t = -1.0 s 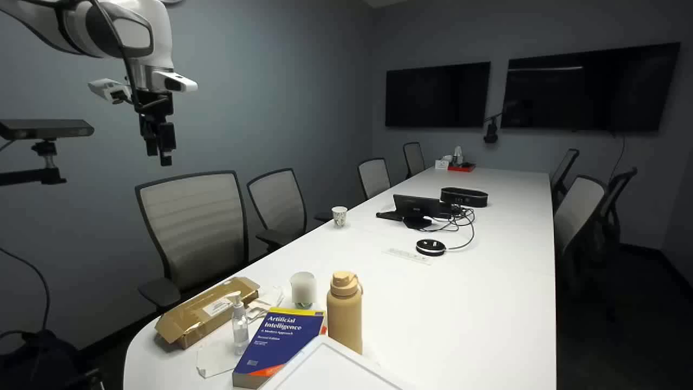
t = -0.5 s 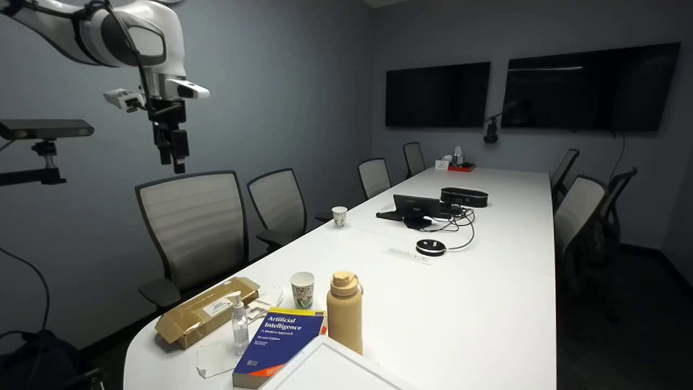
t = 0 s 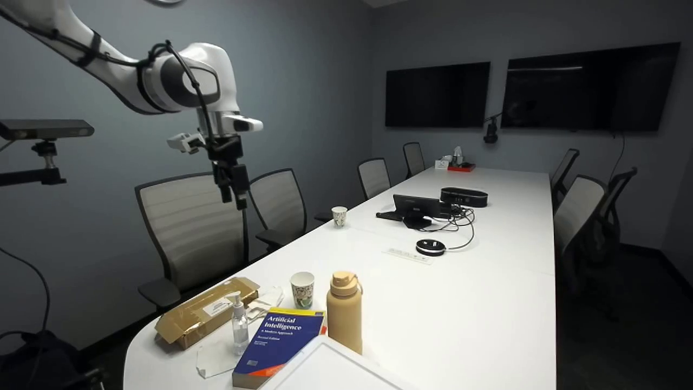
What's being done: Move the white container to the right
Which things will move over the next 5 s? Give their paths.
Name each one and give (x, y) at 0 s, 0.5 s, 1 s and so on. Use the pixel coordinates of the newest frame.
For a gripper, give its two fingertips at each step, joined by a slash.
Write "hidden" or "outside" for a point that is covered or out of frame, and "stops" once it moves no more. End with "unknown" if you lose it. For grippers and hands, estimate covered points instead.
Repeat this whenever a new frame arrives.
gripper: (242, 208)/(227, 201) (294, 267)/(278, 256) (298, 305)/(282, 293) (293, 345)/(276, 329) (300, 371)/(281, 353) (302, 381)/(283, 364) (305, 388)/(286, 369) outside/(289, 373) (313, 389)/(294, 366) (313, 389)/(294, 367) outside/(293, 373)

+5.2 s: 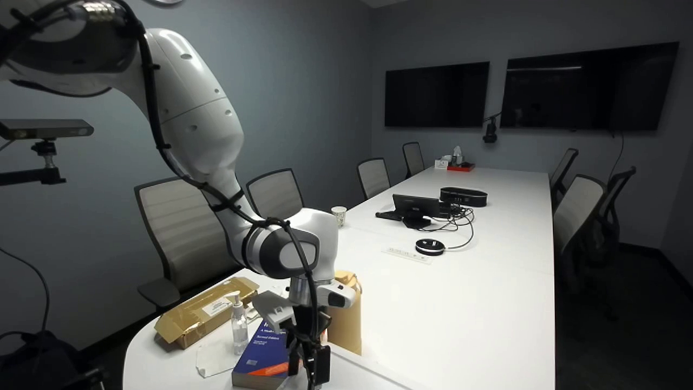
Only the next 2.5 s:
white plastic container: (337, 377) (342, 380) (346, 382) stops
gripper: outside/(294, 376) outside/(300, 386) outside outside outside outside/(319, 386)

